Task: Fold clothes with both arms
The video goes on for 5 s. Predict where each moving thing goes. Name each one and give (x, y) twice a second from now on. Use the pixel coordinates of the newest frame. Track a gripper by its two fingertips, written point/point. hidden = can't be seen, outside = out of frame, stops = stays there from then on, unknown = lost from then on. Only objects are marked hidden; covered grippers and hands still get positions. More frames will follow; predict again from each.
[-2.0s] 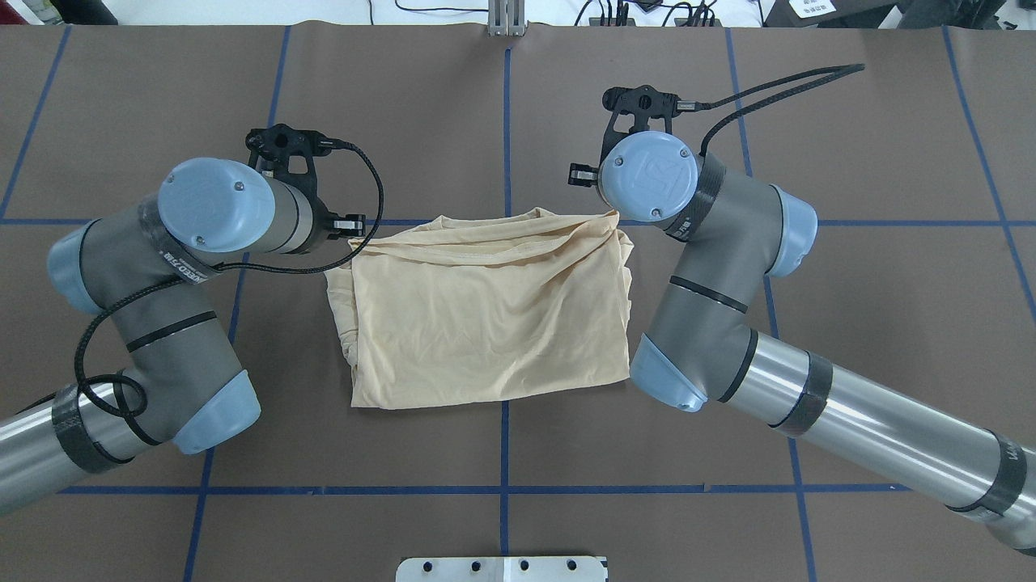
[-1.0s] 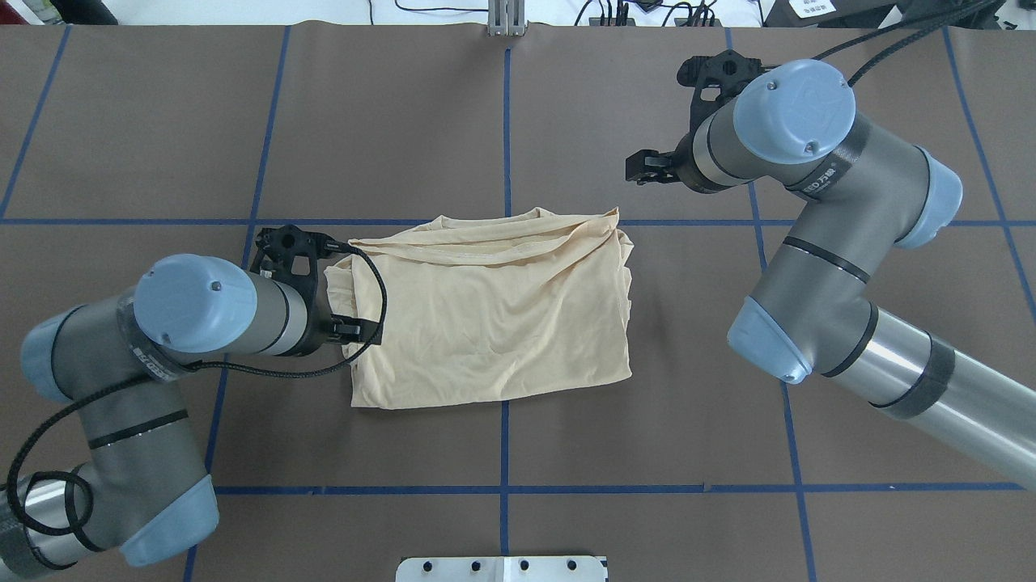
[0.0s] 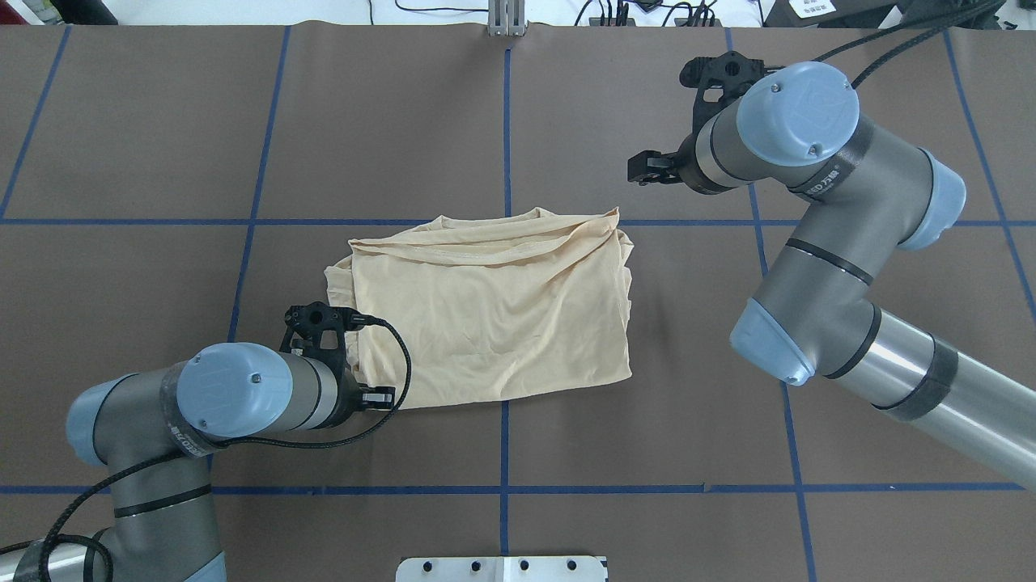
cream shirt: (486, 309) (487, 305) (473, 293) (435, 262) (403, 222) (397, 213) stops
robot's left gripper: (360, 396)/(381, 397) (371, 395)/(371, 395) (338, 319)/(338, 319) (289, 195)/(289, 195) (330, 96)/(330, 96) (291, 75)/(320, 83) (247, 84)/(301, 100) (244, 89)/(298, 104) (246, 93)/(300, 107) stops
robot's right gripper: (643, 179)/(707, 180) (643, 180)/(707, 181) (643, 180)/(706, 182) (642, 181)/(705, 182) (640, 183)/(702, 184) (597, 183)/(658, 190) (488, 188)/(546, 206) (463, 225)/(507, 240) (469, 242)/(502, 252) (470, 250)/(500, 259) (475, 253)/(498, 259)

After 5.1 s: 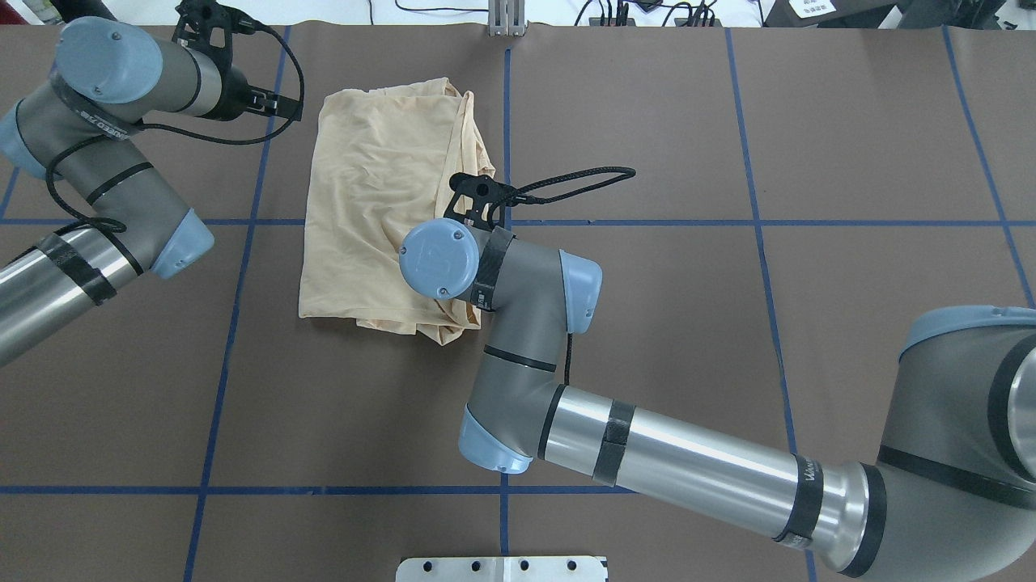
cream shirt: (397, 213) (397, 213) (406, 217) (453, 241) (475, 256) (484, 265) (494, 275) stops
robot's right gripper: (477, 254)/(496, 259) (487, 257)/(488, 257) (496, 257)/(496, 257) (556, 275)/(557, 275) (590, 312)/(590, 312) (579, 318)/(602, 321) (521, 305)/(577, 307) (524, 321)/(572, 317) (544, 323)/(557, 321) (555, 322)/(558, 322) (600, 328)/(601, 328)

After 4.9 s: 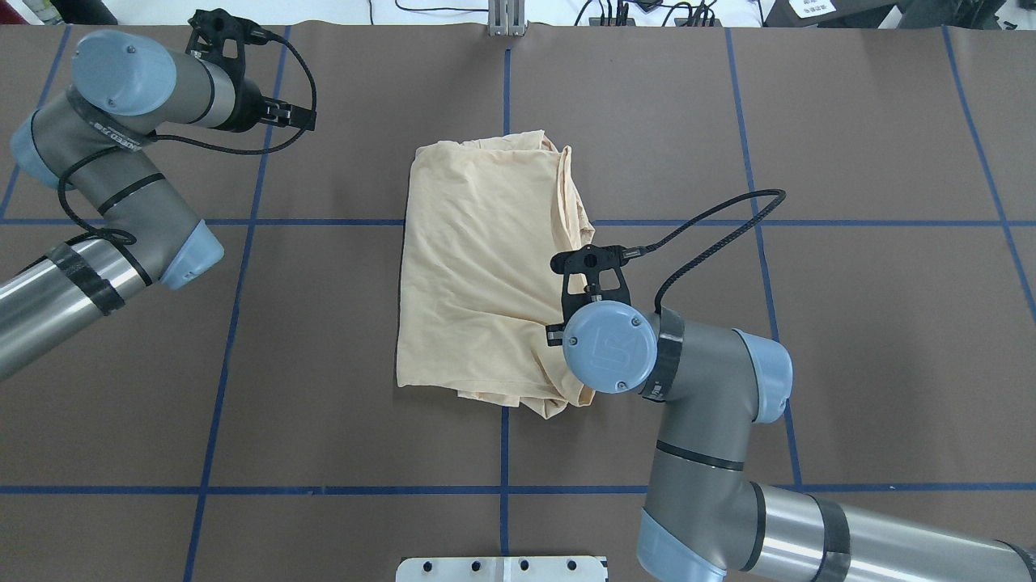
robot's left gripper: (257, 110)/(310, 123) (259, 112)/(312, 125) (283, 122)/(336, 132) (328, 218)/(387, 224) (377, 349)/(437, 349) (385, 371)/(437, 370) (397, 371)/(437, 369) (401, 372)/(434, 370) (401, 373)/(434, 372) (406, 383)/(435, 382) (423, 384)/(425, 384)
robot's right gripper: (592, 327)/(592, 327) (605, 327)/(614, 326) (586, 286)/(645, 284) (616, 290)/(683, 288) stops

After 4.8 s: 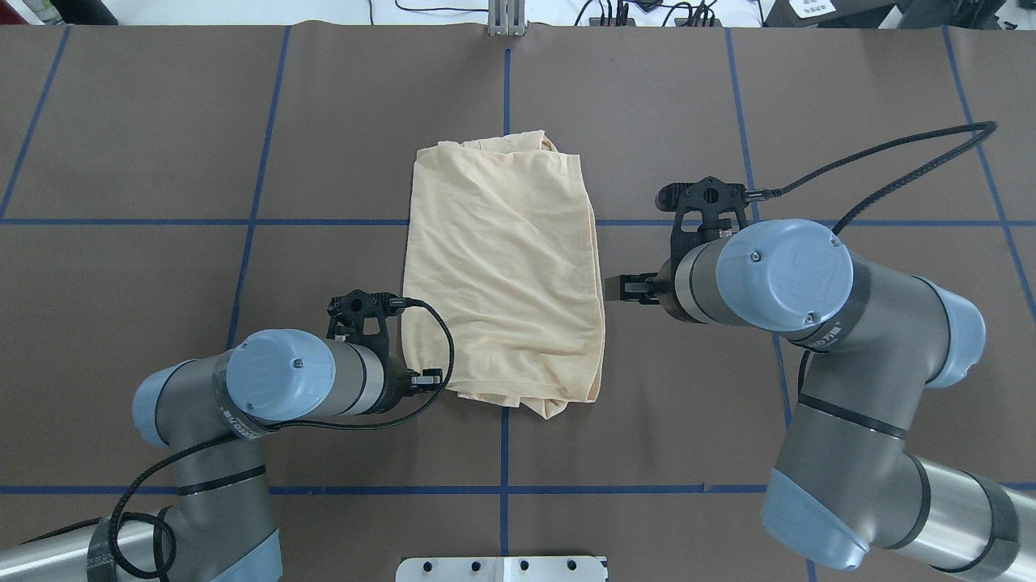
cream shirt: (500, 273) (500, 273) (500, 273) (500, 273) (500, 273) (500, 273) (500, 273) (500, 273) (500, 275) (501, 280) (508, 317)
robot's left gripper: (415, 384)/(430, 383) (425, 383)/(427, 383) (428, 382)/(430, 382) (428, 382)/(430, 382) (428, 382)/(430, 382) (428, 382)/(429, 382) (428, 382)/(429, 382) (427, 382)/(429, 382) (428, 382)/(430, 382) (433, 380)/(435, 380) (435, 405)/(437, 404)
robot's right gripper: (623, 292)/(691, 292) (610, 300)/(677, 306) (574, 321)/(634, 340) (561, 323)/(618, 338) (568, 327)/(610, 335) (567, 330)/(607, 337) (564, 332)/(596, 338) (566, 337)/(589, 342) (575, 342)/(576, 342) (573, 341)/(575, 341) (587, 372)/(589, 372)

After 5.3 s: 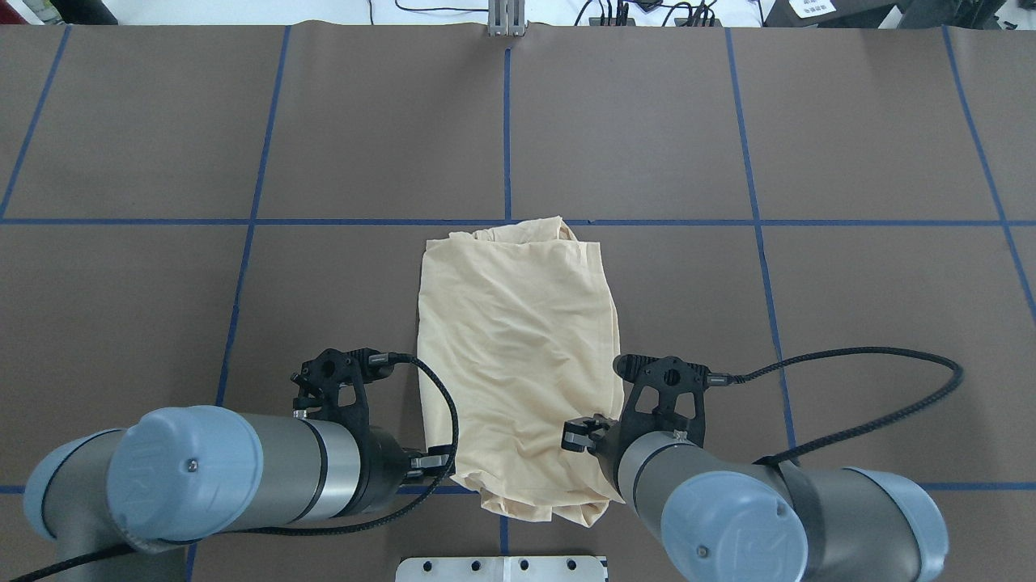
cream shirt: (518, 369) (518, 364) (516, 337) (515, 313) (515, 299) (514, 290) (513, 288) (513, 288) (514, 286) (515, 279) (516, 276)
robot's left gripper: (442, 464)/(445, 464) (435, 459)/(437, 458) (429, 352)/(431, 351) (418, 287)/(420, 286) (421, 255)/(423, 255) (389, 224)/(423, 224) (330, 195)/(392, 205) (324, 194)/(387, 205) stops
robot's right gripper: (597, 423)/(599, 423) (601, 409)/(603, 409) (597, 326)/(599, 327) (592, 269)/(594, 269) (574, 228)/(576, 228) (559, 190)/(586, 195) (506, 234)/(571, 241) (506, 303)/(525, 304) (502, 275)/(502, 275) (505, 197)/(505, 197) (507, 160)/(507, 160)

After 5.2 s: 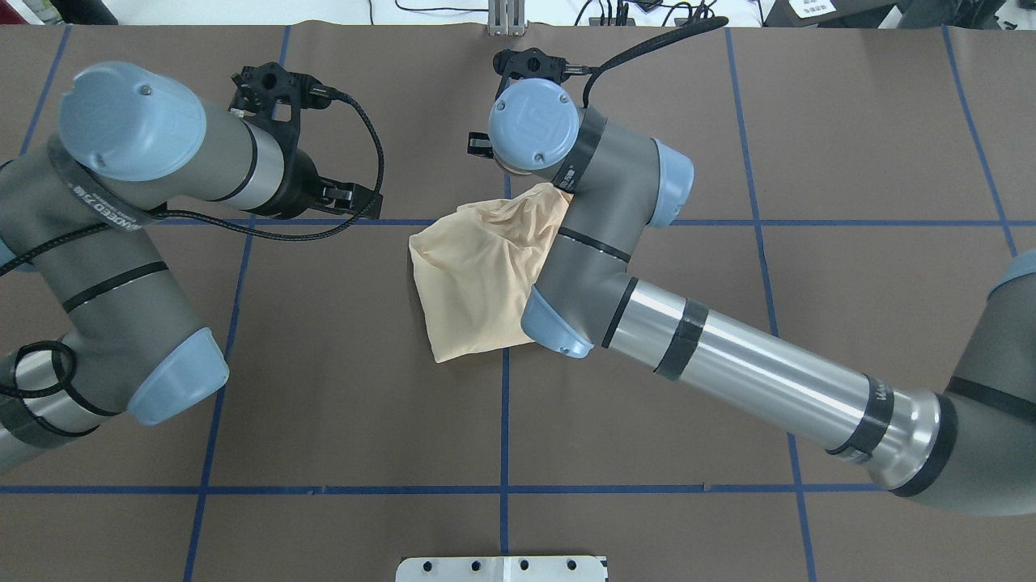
robot's left gripper: (307, 198)/(371, 210) (193, 178)/(261, 202) outside/(24, 156) outside outside outside outside stops
robot's right gripper: (514, 155)/(528, 157) (649, 157)/(712, 156) (929, 180)/(1004, 166) outside outside outside outside outside outside stops

